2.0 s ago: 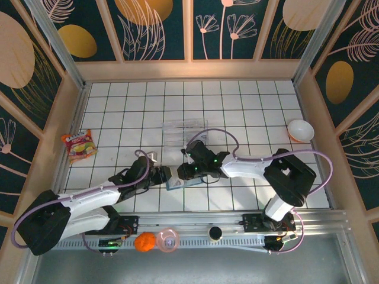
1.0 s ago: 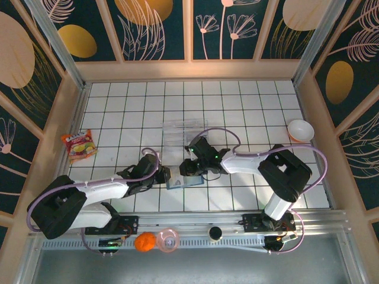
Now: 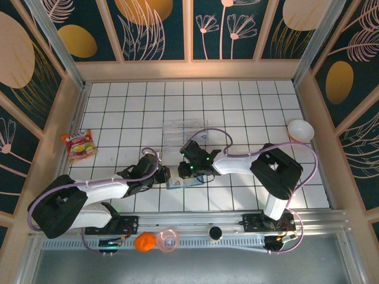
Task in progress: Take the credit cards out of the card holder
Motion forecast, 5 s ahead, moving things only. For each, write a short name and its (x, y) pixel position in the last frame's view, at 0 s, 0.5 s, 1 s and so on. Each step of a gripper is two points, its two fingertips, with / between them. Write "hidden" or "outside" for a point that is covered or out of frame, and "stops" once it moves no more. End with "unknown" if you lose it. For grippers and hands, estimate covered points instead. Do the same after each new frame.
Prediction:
white credit card: (176, 176) (181, 176) (183, 176) (184, 176) (184, 176) (190, 174) (191, 173) (192, 166) (194, 157) (193, 135) (194, 132)
robot's left gripper: (167, 173)/(169, 172) (168, 173)/(170, 172) (174, 169)/(176, 168) (177, 171)/(177, 171) (178, 172)/(178, 172) (177, 172)/(177, 172) (175, 170)/(175, 170) (176, 171)/(176, 171) (177, 170)/(177, 170) (170, 160)/(184, 159) (156, 162)/(173, 160)
robot's right gripper: (182, 173)/(184, 173) (189, 171)/(193, 171) (192, 169)/(196, 169) (190, 175)/(194, 175) (188, 175)/(191, 175) (196, 173)/(196, 173) (195, 171)/(195, 171) (191, 173)/(194, 173) (197, 160)/(197, 160) (193, 124)/(193, 124) (187, 127)/(187, 127)

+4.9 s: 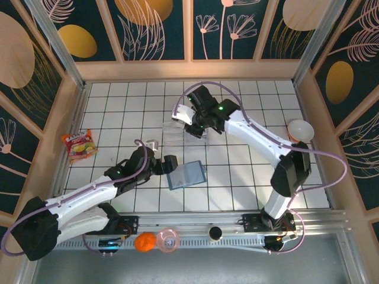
white credit card: (194, 131) (197, 135) (198, 136) (198, 137) (197, 137) (197, 137) (197, 137) (197, 137) (197, 137) (197, 137) (193, 139)
robot's left gripper: (158, 162)/(175, 159) (150, 161)/(169, 159) (149, 163)/(168, 161) (150, 163)/(168, 161) (150, 164)/(168, 161) (150, 163)/(169, 161) (150, 164)/(168, 161) (149, 166)/(167, 162) stops
robot's right gripper: (187, 126)/(187, 126) (194, 130)/(194, 130) (198, 135)/(198, 135) (199, 135)/(199, 135) (198, 135)/(198, 135) (195, 138)/(195, 133) (182, 118)/(185, 112) (220, 137)/(220, 137) (216, 142)/(216, 142) (210, 146)/(210, 146) (203, 151)/(204, 151)

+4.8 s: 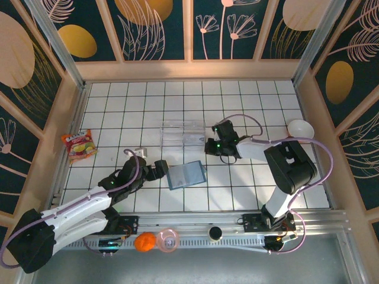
robot's left gripper: (147, 167)/(164, 164) (147, 167)/(164, 164) (142, 170)/(158, 164) (142, 171)/(157, 166) (154, 173)/(162, 171) (169, 175)/(169, 175) stops
robot's right gripper: (206, 149)/(206, 149) (195, 151)/(200, 151) (174, 178)/(180, 174) (173, 179)/(179, 174) (177, 174)/(177, 174) (177, 175)/(177, 175) (184, 171)/(184, 171) (185, 162)/(192, 161) (180, 173)/(185, 172) (178, 177)/(182, 176) (179, 177)/(184, 176)

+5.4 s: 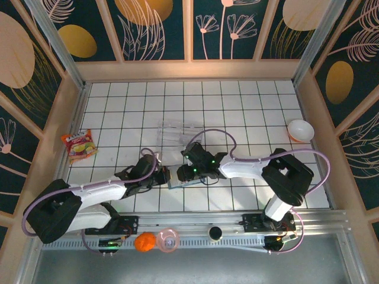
white credit card: (178, 176) (180, 175) (181, 175) (181, 175) (184, 173) (190, 172) (188, 170) (189, 153) (191, 136) stops
robot's left gripper: (169, 174)/(169, 174) (174, 172)/(174, 172) (172, 173)/(172, 173) (173, 173)/(173, 173) (173, 173)/(173, 173) (173, 173)/(173, 173) (173, 173)/(173, 173) (170, 171)/(178, 171) (161, 162)/(178, 160) (149, 161)/(168, 156) (147, 162)/(166, 158)
robot's right gripper: (180, 176)/(186, 174) (184, 167)/(187, 167) (184, 172)/(187, 171) (183, 173)/(186, 173) (190, 171)/(190, 171) (193, 169)/(193, 169) (190, 172)/(191, 171) (185, 146)/(185, 146) (188, 130)/(188, 130) (190, 136)/(190, 136) (191, 137)/(191, 137)

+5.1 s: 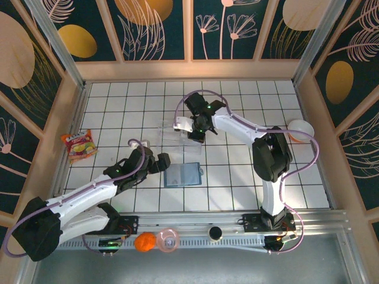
robot's left gripper: (147, 162)/(166, 158) (147, 162)/(166, 158) (147, 164)/(166, 159) (144, 165)/(162, 160) (138, 169)/(155, 162) (137, 171)/(153, 165) (138, 172)/(154, 166) (154, 170)/(159, 169) (164, 172)/(164, 172) (176, 170)/(177, 170) (189, 172)/(190, 172)
robot's right gripper: (191, 137)/(191, 137) (192, 139)/(192, 139) (184, 131)/(185, 126) (174, 140)/(179, 136) (171, 174)/(177, 171) (170, 178)/(177, 173) (173, 178)/(175, 177) (176, 177)/(176, 177) (175, 175)/(175, 175) (182, 168)/(188, 166) (194, 163)/(198, 162)

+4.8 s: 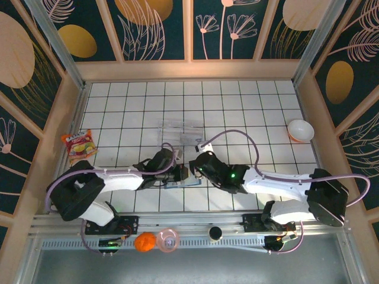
robot's left gripper: (188, 173)/(188, 173) (182, 161)/(182, 161) (169, 174)/(170, 173) (168, 172)/(169, 172) (167, 172)/(168, 172) (166, 172)/(168, 172) (166, 172)/(167, 171) (169, 174)/(169, 174) stops
robot's right gripper: (192, 162)/(198, 161) (191, 168)/(192, 167) (190, 180)/(191, 180) (181, 174)/(186, 173) (173, 174)/(179, 173) (174, 175)/(179, 174) (176, 174)/(182, 173) (177, 169)/(181, 168) (181, 172)/(185, 171) stops

